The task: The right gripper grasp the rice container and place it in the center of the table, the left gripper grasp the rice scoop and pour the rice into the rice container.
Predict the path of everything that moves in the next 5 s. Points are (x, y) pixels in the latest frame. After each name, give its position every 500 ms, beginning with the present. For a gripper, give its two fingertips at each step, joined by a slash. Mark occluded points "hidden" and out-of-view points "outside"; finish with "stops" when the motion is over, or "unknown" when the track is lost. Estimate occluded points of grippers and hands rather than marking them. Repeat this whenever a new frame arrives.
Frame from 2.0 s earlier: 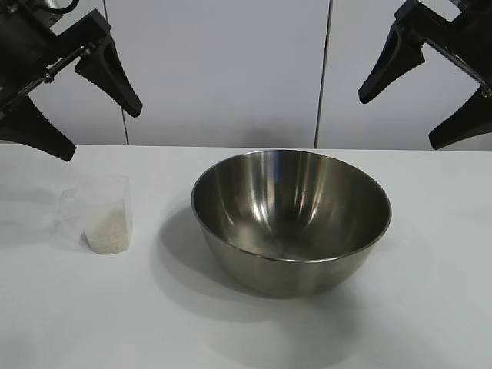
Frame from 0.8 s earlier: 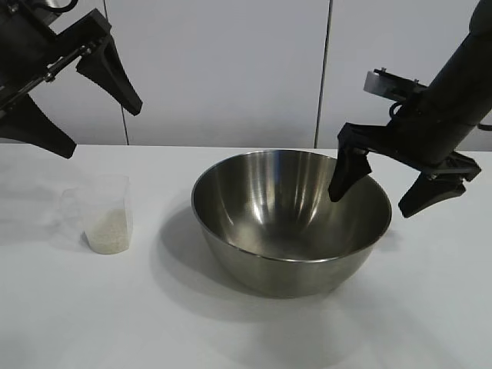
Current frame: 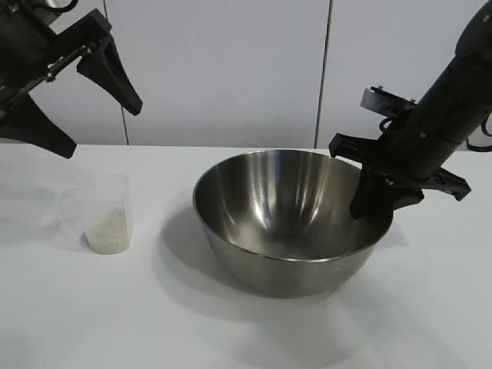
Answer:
stainless steel bowl: (293, 222) (288, 216) (270, 182) (257, 204) (243, 225) (238, 232) stops
right gripper: (354, 215)/(374, 215) (355, 221)/(372, 219) (339, 191)/(356, 190) (326, 203)/(342, 202) (312, 216)/(328, 214) (319, 182)/(367, 182) (382, 122)/(436, 125) (479, 100)/(490, 104) outside outside outside

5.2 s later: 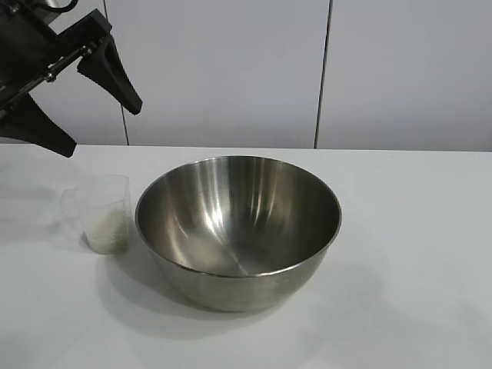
clear plastic scoop cup: (101, 214) (101, 214) (101, 214) (101, 214) (101, 214) (101, 214) (101, 214) (101, 214) (104, 213) (93, 212) (77, 208)
white rice: (108, 232) (108, 232) (108, 232) (108, 232) (108, 232) (108, 232) (108, 232) (108, 232) (109, 231) (97, 231) (80, 228)
left gripper: (138, 111)/(71, 155) (139, 100)/(79, 144) (54, 19)/(91, 25) outside (0, 250)/(44, 256) (5, 234)/(63, 240) (13, 229)/(72, 237) (20, 223)/(78, 233) (29, 206)/(80, 220) (40, 199)/(81, 218) (52, 195)/(82, 219)

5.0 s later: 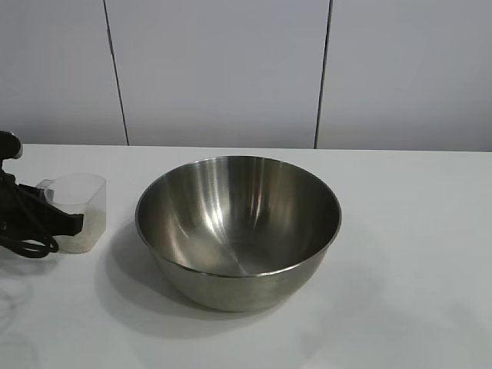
clear plastic scoop cup: (76, 211) (93, 162) (136, 102) (212, 145) (232, 148) (240, 146) (245, 146) (262, 142) (231, 149) (173, 161) (116, 173)
white rice: (79, 231) (95, 181) (140, 119) (216, 165) (240, 223) (238, 250) stops
left gripper: (51, 198)/(81, 222) (68, 141)/(92, 177) (122, 69)/(130, 111) (216, 108)/(216, 119) (257, 123)/(276, 124) (267, 122)/(286, 121) (270, 120)/(288, 118) (278, 105)/(292, 100) (236, 114)/(249, 114) (165, 135)/(179, 145) (94, 156)/(110, 176)

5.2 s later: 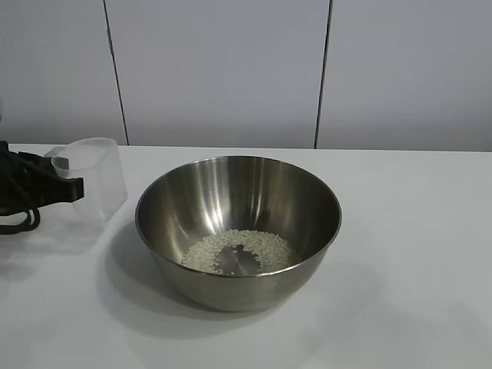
clear plastic scoop cup: (93, 178) (96, 212) (91, 221) (108, 224) stops
left gripper: (66, 165)/(82, 188) (70, 196)/(88, 218) (71, 200)/(88, 221) (52, 210)/(86, 225) (20, 232)/(73, 248) outside outside outside outside outside outside

